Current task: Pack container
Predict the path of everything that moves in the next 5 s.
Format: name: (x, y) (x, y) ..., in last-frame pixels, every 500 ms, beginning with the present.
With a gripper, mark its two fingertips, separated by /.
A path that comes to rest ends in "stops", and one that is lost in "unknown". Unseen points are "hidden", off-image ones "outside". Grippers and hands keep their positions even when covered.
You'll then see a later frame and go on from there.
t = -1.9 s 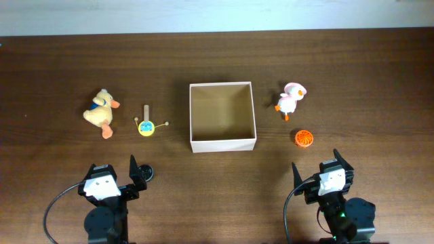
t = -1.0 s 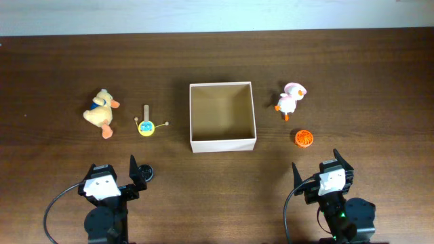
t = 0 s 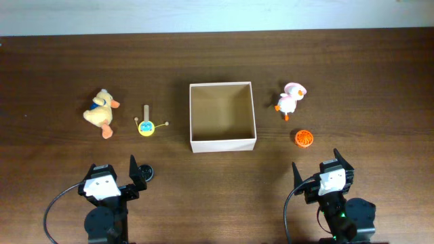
robot's right gripper: (294, 163)/(329, 153) (286, 165)/(318, 150) (302, 157)/(339, 139) (279, 113)/(309, 108) (290, 125)/(321, 126) (295, 127)/(327, 127) (291, 143)/(321, 144) (286, 138)/(315, 138) (289, 138)/(311, 138) (292, 143)/(309, 143) (293, 141)/(309, 140)

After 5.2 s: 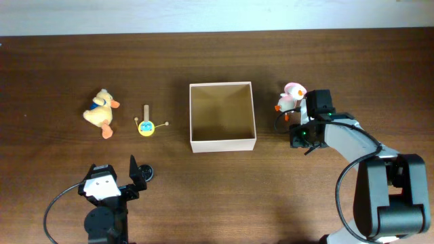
orange round plastic disc: hidden hidden (306, 133) (311, 108) hidden hidden hidden hidden hidden (234, 111) hidden
robot's right gripper: (292, 140)/(309, 140) (295, 140)/(306, 140) (298, 133)/(308, 133) (298, 98)/(309, 98) (245, 77)/(256, 73) (230, 95)/(239, 91) (229, 101)/(239, 97) (230, 103)/(239, 99) (228, 104)/(246, 96) (225, 104)/(244, 97) (215, 110)/(221, 107)

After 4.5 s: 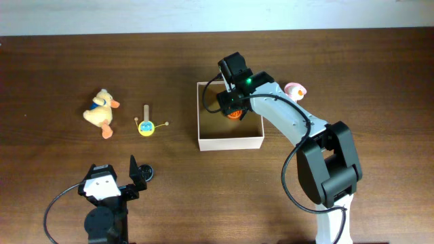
white open cardboard box: (230, 115) (230, 115) (229, 114) (229, 113) (231, 108) (233, 104) (233, 105) (233, 108) (229, 113) (224, 116) (222, 117)
robot's right gripper: (225, 104)/(244, 97) (215, 110)/(221, 107) (217, 119)/(220, 117) (221, 114)/(224, 113) (236, 106)/(239, 105) (230, 109)/(239, 105) (207, 111)/(219, 103) (211, 121)/(223, 113) (211, 128)/(223, 120) (206, 135)/(217, 126) (204, 129)/(217, 118)

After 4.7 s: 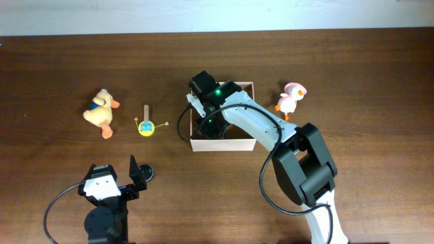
white plush duck with pink hat: (290, 100) (290, 100) (290, 100) (290, 100) (290, 100) (290, 100) (290, 100) (290, 100) (289, 90) (286, 54) (253, 61)
robot's right gripper: (205, 134)/(216, 125) (203, 121)/(216, 109) (206, 81)/(225, 69) (278, 48)/(303, 50) (286, 86)/(307, 91) (283, 90)/(299, 99) (282, 95)/(294, 103) (287, 101)/(288, 101) (289, 93)/(289, 93) (292, 45)/(292, 45) (245, 65)/(245, 65)

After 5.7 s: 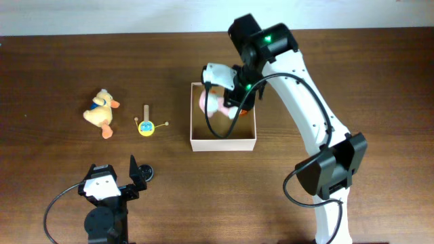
white plush duck with pink hat: (221, 106) (222, 129) (220, 132) (220, 134) (222, 138) (223, 141) stops
robot's right gripper: (226, 109)/(226, 109) (226, 129)/(226, 129) (223, 132)/(223, 132) (225, 140)/(225, 140) (224, 140)/(224, 140) (224, 142)/(224, 137) (224, 145)/(224, 135) (216, 136)/(217, 117) (218, 72)/(233, 44) (305, 31)/(340, 33) (330, 33)/(362, 46)

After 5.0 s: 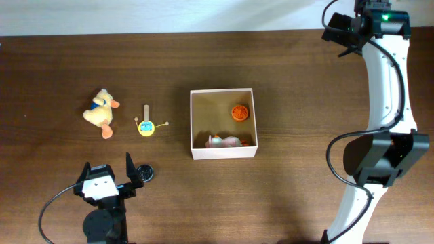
robot's left gripper: (88, 165)/(125, 155) (67, 129)/(111, 126) (129, 150)/(160, 152) (132, 163)/(162, 155) (120, 173)/(152, 162) (130, 179)/(162, 171) (138, 181)/(163, 176) (138, 180)/(161, 175) (140, 174)/(159, 170) (141, 178)/(162, 173) (143, 177)/(159, 173)

